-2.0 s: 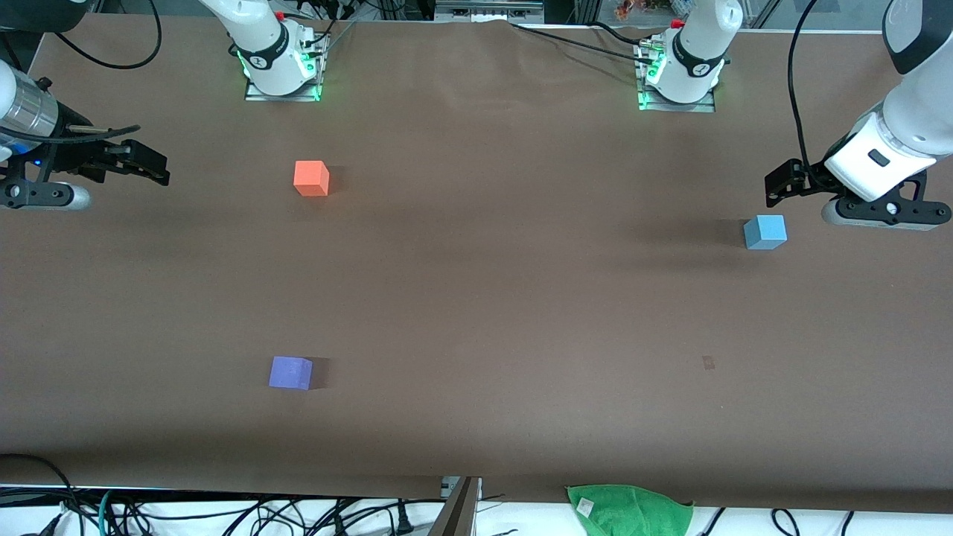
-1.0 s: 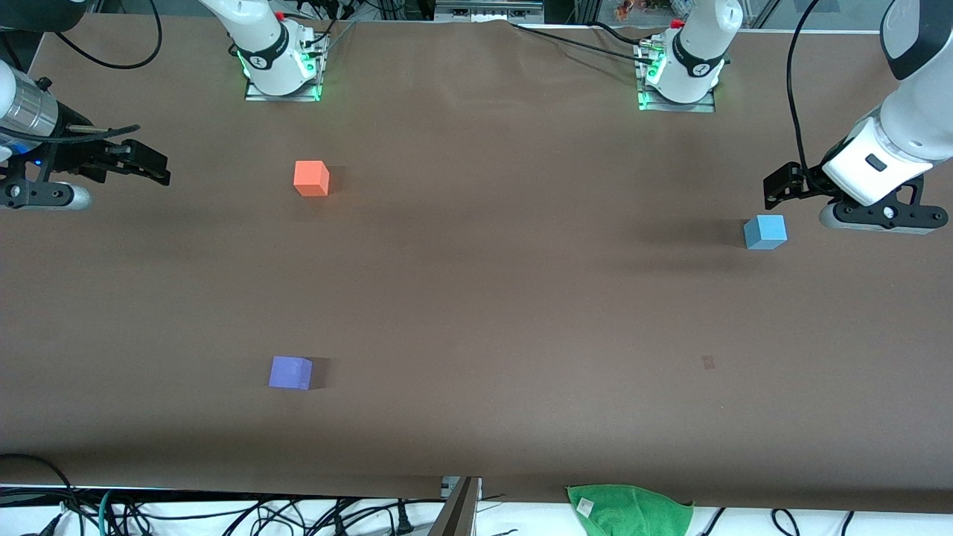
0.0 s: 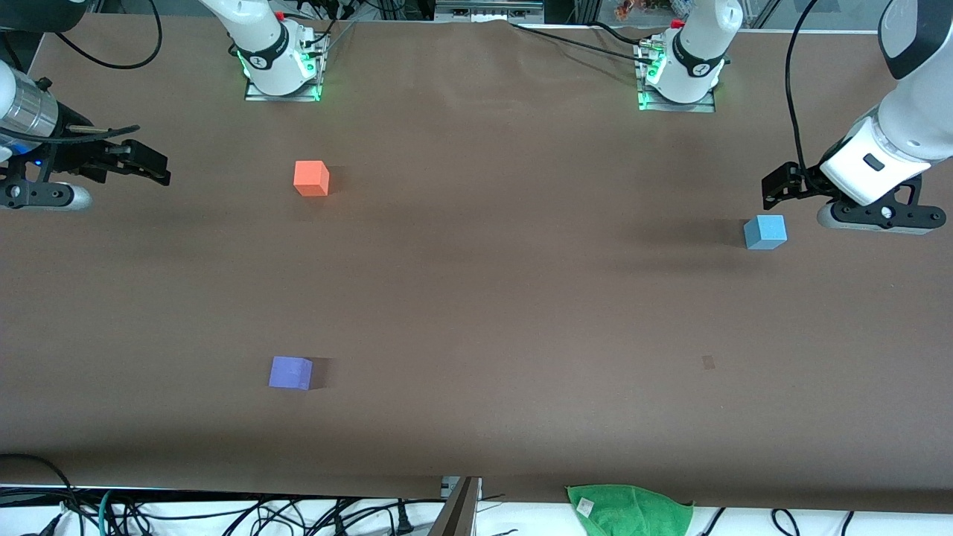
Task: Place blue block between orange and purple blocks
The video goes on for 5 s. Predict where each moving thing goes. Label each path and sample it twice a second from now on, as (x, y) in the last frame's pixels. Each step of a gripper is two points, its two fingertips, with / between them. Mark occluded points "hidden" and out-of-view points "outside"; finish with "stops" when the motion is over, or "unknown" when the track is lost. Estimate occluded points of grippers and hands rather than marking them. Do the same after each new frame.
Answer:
robot's left gripper: (767, 204)/(825, 208) (758, 213)/(816, 218) (777, 214)/(833, 217) (791, 223)/(843, 227) (770, 239)/(817, 243) (756, 226)/(799, 229) (753, 233)/(792, 235) (753, 232)/(791, 235) (754, 232)/(777, 233) stops

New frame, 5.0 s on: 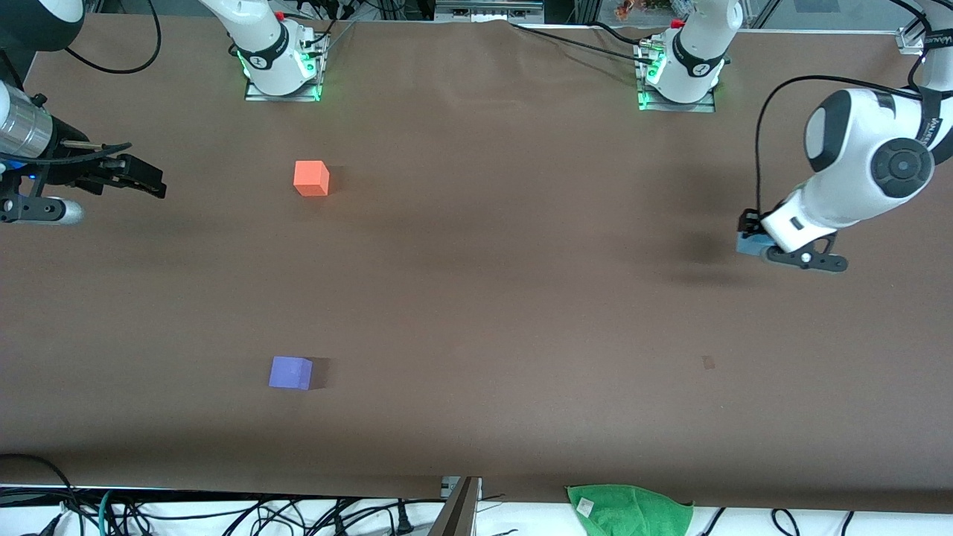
light blue block: (756, 238) (636, 262) hidden hidden hidden hidden (509, 259) stops
robot's left gripper: (746, 233)/(774, 237) (628, 254)/(656, 260) (528, 249)/(554, 251) (508, 261)/(532, 262) (494, 260)/(526, 257) (489, 266)/(529, 261) (562, 222)/(613, 211) (697, 203)/(756, 204) (782, 206)/(837, 211) (776, 188)/(836, 193) (780, 190)/(839, 195)
robot's right gripper: (104, 189)/(161, 192) (105, 191)/(163, 194) (119, 203)/(175, 206) (131, 212)/(184, 215) (134, 213)/(187, 216) (143, 217)/(196, 218) (165, 216)/(218, 215) (223, 211)/(277, 210) (304, 219)/(356, 218) (378, 226)/(428, 224) (435, 225)/(481, 222)

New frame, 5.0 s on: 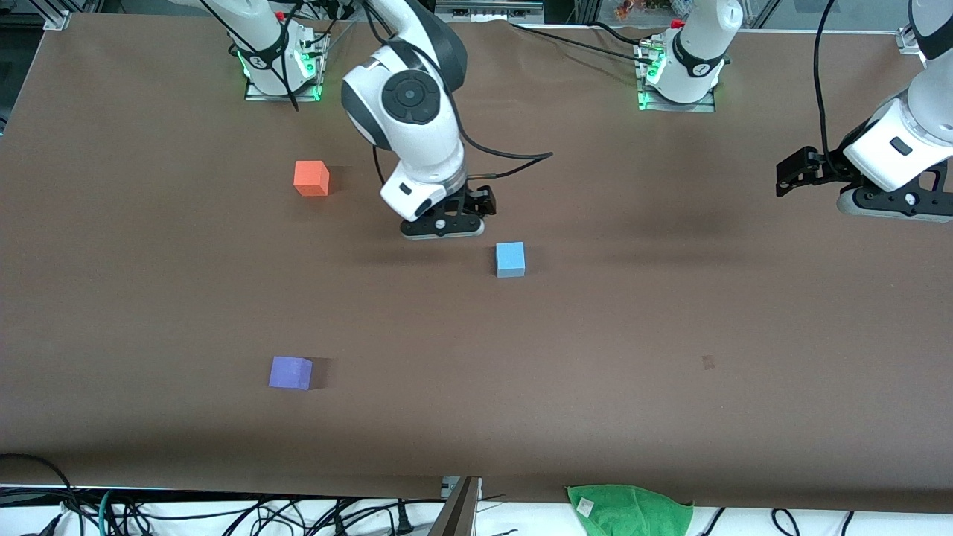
light blue block: (509, 259) (509, 259) (509, 259) (509, 259) (509, 259) (508, 261) (506, 266) (457, 272) (358, 271) (297, 266) (288, 260)
robot's right gripper: (432, 225)/(478, 222) (462, 230)/(505, 229) (480, 236)/(521, 235) (491, 246)/(530, 244) (492, 252)/(530, 250) (496, 257)/(525, 255) (498, 262)/(521, 260) (449, 264)/(475, 263) (343, 268)/(370, 268) (278, 258)/(304, 259) (274, 253)/(298, 254)

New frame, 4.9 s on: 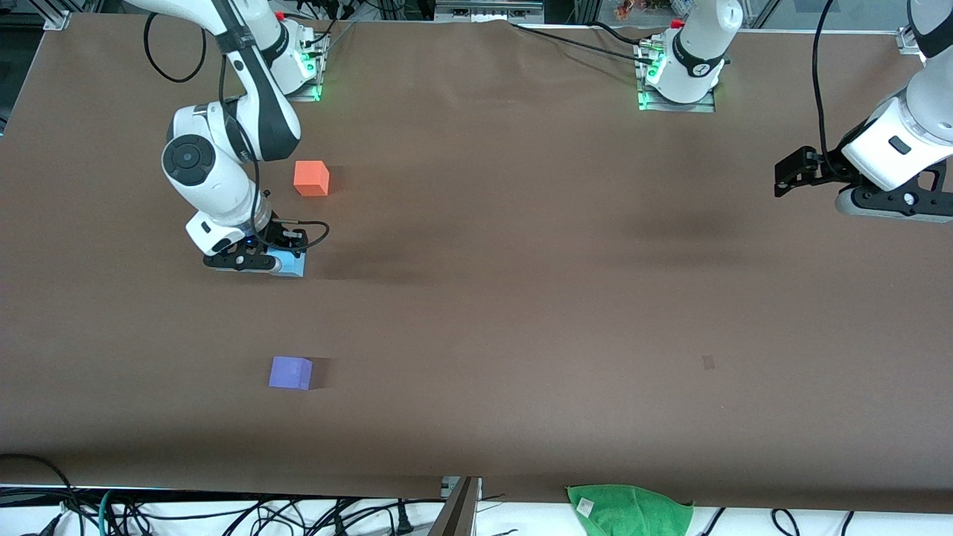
robot's right gripper: (272, 254)/(296, 255) (278, 251)/(301, 253) (281, 252)/(304, 253) (283, 251)/(306, 252) (273, 253)/(311, 252) (254, 251)/(297, 247) (180, 239)/(231, 230) (148, 218)/(203, 208) (137, 206)/(195, 195) (72, 165)/(136, 157) (66, 154)/(128, 149)

